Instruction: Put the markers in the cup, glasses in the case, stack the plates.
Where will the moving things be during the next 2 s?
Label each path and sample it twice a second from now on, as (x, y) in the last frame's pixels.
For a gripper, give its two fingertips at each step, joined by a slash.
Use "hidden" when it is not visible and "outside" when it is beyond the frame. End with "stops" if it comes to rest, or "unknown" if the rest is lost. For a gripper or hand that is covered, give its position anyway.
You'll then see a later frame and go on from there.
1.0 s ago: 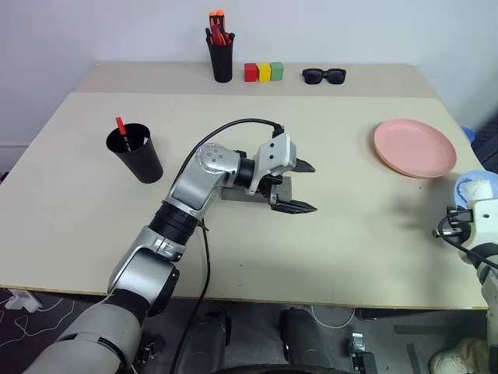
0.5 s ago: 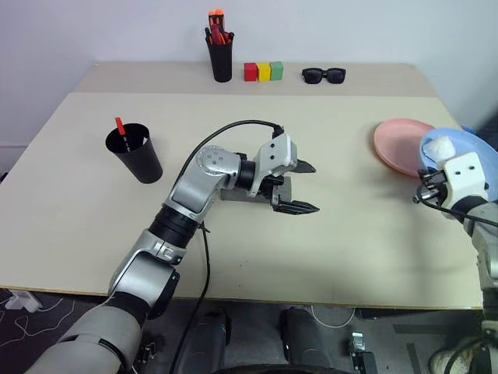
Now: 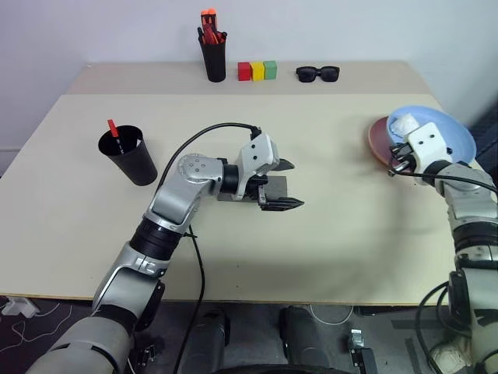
blue plate: (431, 136) (414, 141) (415, 144) (417, 146) (420, 148)
crumpled white tissue: (405, 126) (390, 130) (391, 133) (394, 135) (396, 137)
left gripper: (295, 167)/(304, 203) (288, 164)/(300, 199) (257, 167)/(274, 199) (211, 184)/(233, 212) (164, 200)/(192, 224)
right gripper: (390, 156)/(394, 148) (373, 153)/(385, 148) (379, 167)/(398, 161) (381, 205)/(406, 192) (383, 243)/(415, 223)

